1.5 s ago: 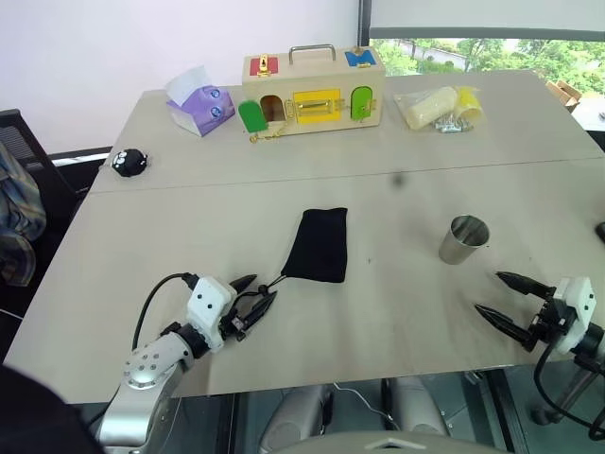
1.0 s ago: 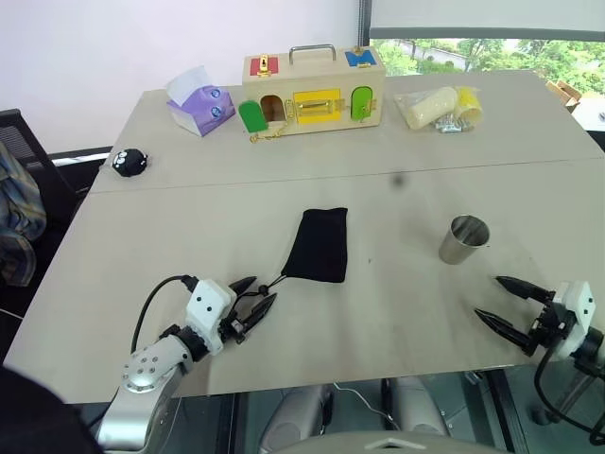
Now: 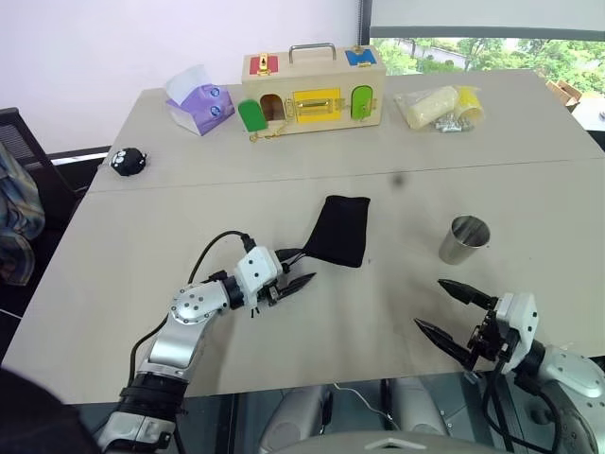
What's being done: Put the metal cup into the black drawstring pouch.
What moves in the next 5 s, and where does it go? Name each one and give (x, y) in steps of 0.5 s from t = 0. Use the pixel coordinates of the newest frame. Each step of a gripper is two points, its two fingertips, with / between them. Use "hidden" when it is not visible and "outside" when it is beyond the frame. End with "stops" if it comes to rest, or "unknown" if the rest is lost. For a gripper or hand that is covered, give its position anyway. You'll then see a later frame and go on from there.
black drawstring pouch: (339, 232) (341, 231) (342, 231) (344, 231) (345, 226) (347, 221) (347, 216) (343, 214) (346, 204) (350, 194) (352, 190)
metal cup: (463, 239) (463, 239) (463, 239) (463, 239) (463, 239) (463, 239) (465, 240) (475, 249) (480, 223) (471, 214) (471, 214)
left gripper: (303, 250)/(316, 273) (314, 244)/(325, 269) (324, 239)/(333, 265) (333, 236)/(340, 263) (334, 234)/(339, 253) (335, 233)/(338, 243) (336, 229)/(337, 233) (331, 224)/(333, 228) (333, 209)/(335, 213) (340, 198)/(342, 202) (345, 195)/(347, 199)
right gripper: (438, 280)/(414, 319) (435, 281)/(411, 318) (433, 281)/(407, 318) (431, 282)/(405, 318) (449, 263)/(422, 299) (466, 245)/(439, 281) (475, 237)/(458, 263) (475, 259)/(468, 269) (481, 228)/(476, 233) (478, 198)/(467, 207) (489, 190)/(466, 208)

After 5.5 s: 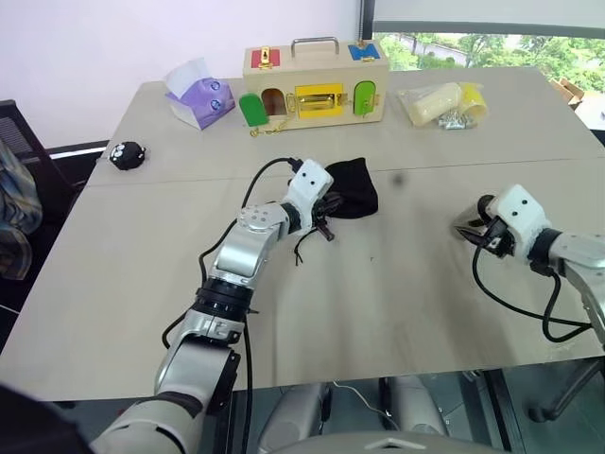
black drawstring pouch: (349, 190) (356, 185) (363, 185) (366, 187) (366, 190) (379, 194) (372, 190) stops
metal cup: (476, 217) (464, 191) (400, 191) (380, 188) hidden (381, 189) (376, 185) stops
left gripper: (340, 196)/(342, 200) (349, 189)/(351, 194) (360, 184)/(362, 188) (371, 176)/(372, 180) (380, 170)/(381, 175) (384, 170)/(386, 175) (377, 170)/(379, 175) stops
right gripper: (468, 222)/(455, 227) (451, 196)/(441, 201) (386, 194)/(379, 199) (360, 188)/(352, 193) (351, 184)/(342, 190) (360, 188)/(351, 194) (406, 168)/(371, 201) (406, 197)/(375, 228) (387, 230)/(384, 235) (394, 224)/(379, 236) (389, 216)/(381, 222)

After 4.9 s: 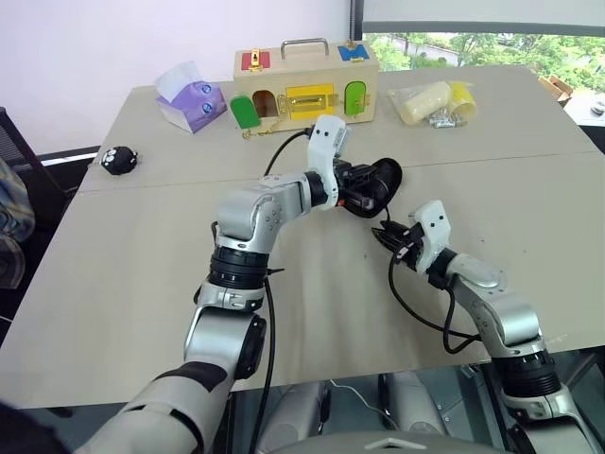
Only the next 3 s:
black drawstring pouch: (372, 188) (378, 187) (411, 186) (396, 190) (376, 191) (374, 215) (357, 201)
metal cup: (376, 184) (382, 182) (416, 179) (401, 182) (389, 184) hidden hidden
left gripper: (377, 168)/(379, 173) (377, 159)/(383, 166) (391, 124)/(412, 141) (394, 129)/(407, 139) (397, 135)/(404, 141) (394, 162)/(409, 179) (329, 169)/(344, 178)
right gripper: (380, 221)/(371, 228) (415, 170)/(411, 176) (417, 47)/(409, 56) (406, 36)/(398, 45) (432, 14)/(425, 18) (426, 30)/(420, 37) (428, 143)/(392, 172)

